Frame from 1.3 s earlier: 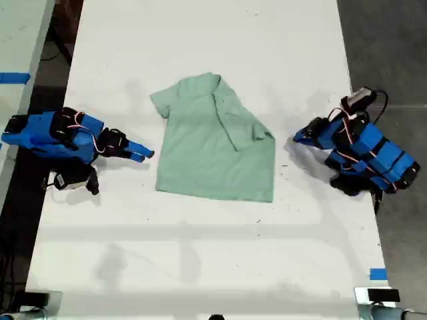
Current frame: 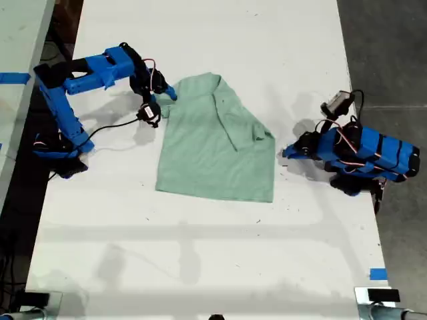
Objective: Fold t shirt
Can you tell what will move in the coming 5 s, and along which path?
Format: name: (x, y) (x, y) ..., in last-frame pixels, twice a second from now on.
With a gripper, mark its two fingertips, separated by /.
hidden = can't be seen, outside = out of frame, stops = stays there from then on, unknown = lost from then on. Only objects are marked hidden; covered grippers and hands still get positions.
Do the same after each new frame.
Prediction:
robot's left gripper: (162, 97)/(175, 95) (156, 96)/(167, 94) (167, 87)/(167, 87) (207, 106)/(215, 104) (168, 81)/(168, 81) (149, 140)/(149, 140) stops

